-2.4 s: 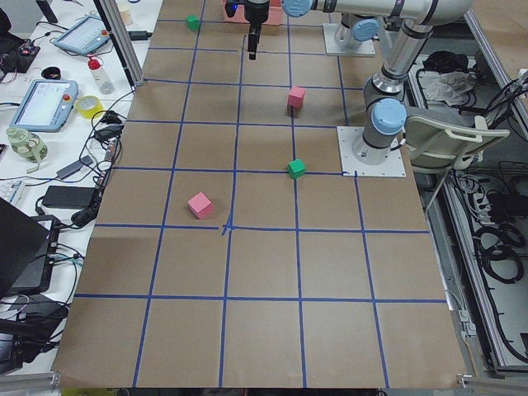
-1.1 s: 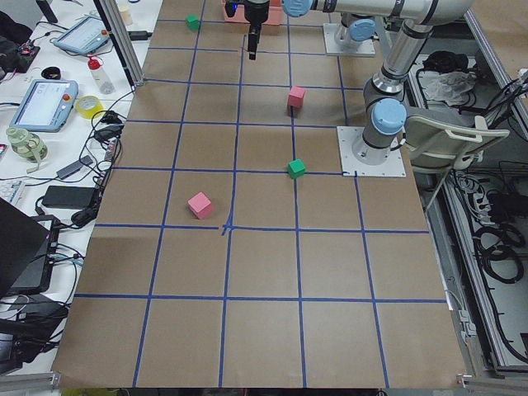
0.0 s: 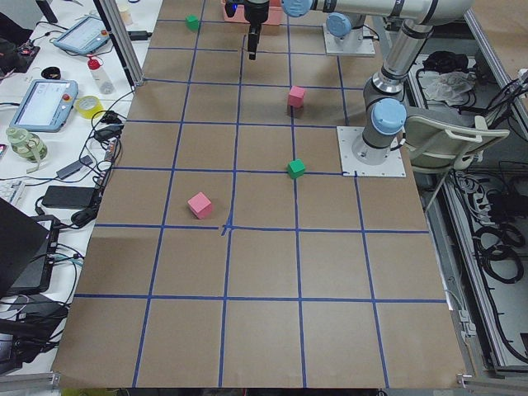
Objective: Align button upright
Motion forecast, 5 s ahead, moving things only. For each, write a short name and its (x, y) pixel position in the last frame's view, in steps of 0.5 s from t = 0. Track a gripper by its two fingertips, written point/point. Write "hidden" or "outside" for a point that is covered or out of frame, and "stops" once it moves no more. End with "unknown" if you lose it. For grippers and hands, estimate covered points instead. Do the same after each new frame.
robot's right gripper: outside outside outside (260, 1)/outside (261, 6)/outside (260, 9)/outside (261, 10)/(263, 1) (262, 11)/(264, 3) stops

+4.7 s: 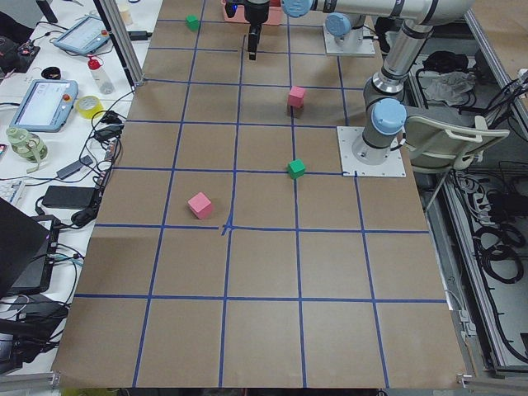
robot's right gripper: (262, 13)/(264, 5) (262, 12)/(264, 7) (263, 9)/(264, 6) (260, 3)/(261, 2) outside (254, 1)/outside (257, 10)/(259, 3) (258, 13)/(261, 5) stops

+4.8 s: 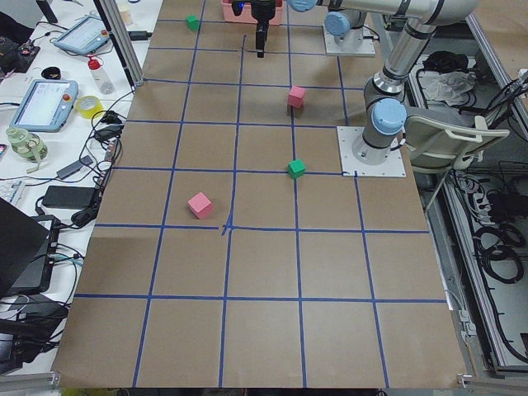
yellow-capped black push button: hidden hidden hidden hidden hidden hidden (249, 56) (253, 68) (258, 80) (260, 86) (260, 86)
robot's left gripper: (261, 58)/(263, 43) (261, 58)/(263, 43) (260, 58)/(263, 43) (260, 59)/(263, 43) (260, 59)/(263, 43) (260, 59)/(263, 43) (256, 60)/(259, 46) (249, 64)/(252, 50) (247, 65)/(249, 52) (244, 66)/(247, 52) (248, 63)/(250, 48)
robot's right gripper: (261, 14)/(262, 8) (263, 11)/(263, 7) (259, 2)/outside outside (245, 5)/(244, 0) (243, 37)/(242, 32) (246, 68)/(247, 62) (252, 82)/(252, 77) (255, 87)/(256, 82) (257, 88)/(257, 83) (255, 85)/(256, 75)

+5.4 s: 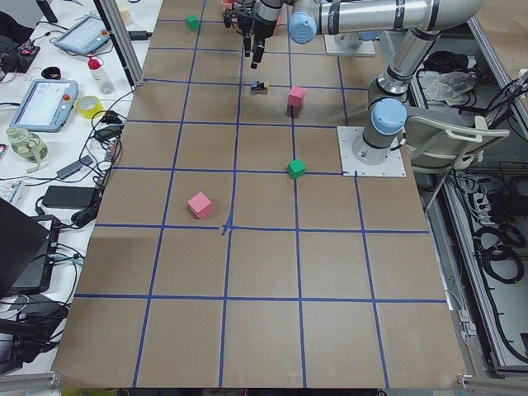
yellow-capped black push button: (260, 86) (260, 86) (260, 86) (260, 86) (260, 86) (260, 86) (260, 86) (259, 82) (259, 77) (258, 74) hidden
robot's left gripper: (253, 69)/(254, 54) (259, 72)/(258, 57) (262, 75)/(261, 61) (261, 82)/(260, 67) (265, 87)/(265, 73) (264, 91)/(265, 78) (263, 91)/(264, 81) (261, 87)/(261, 82) (258, 79)/(258, 75) (263, 73)/(262, 68) (265, 69)/(261, 65)
robot's right gripper: (249, 58)/(248, 47) (251, 13)/(249, 1) outside outside outside outside outside stops

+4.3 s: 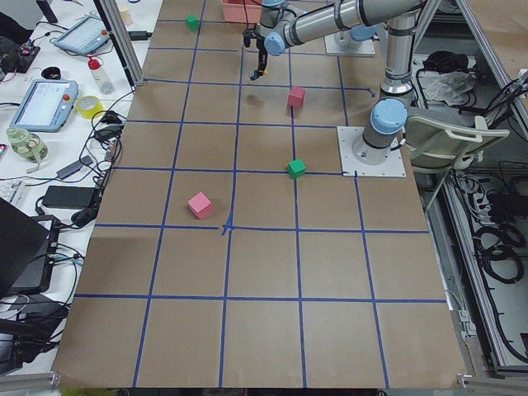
yellow-capped black push button: (258, 74) hidden hidden hidden hidden hidden hidden hidden (238, 78) stops
robot's left gripper: (260, 76)/(260, 71) (265, 69)/(262, 65) (263, 70)/(259, 66) (252, 70)/(247, 66) (246, 72)/(241, 69) (246, 73)/(240, 70) (245, 76)/(239, 73) (245, 76)/(230, 68) (242, 71)/(227, 59) (246, 64)/(240, 46) (251, 56)/(254, 38)

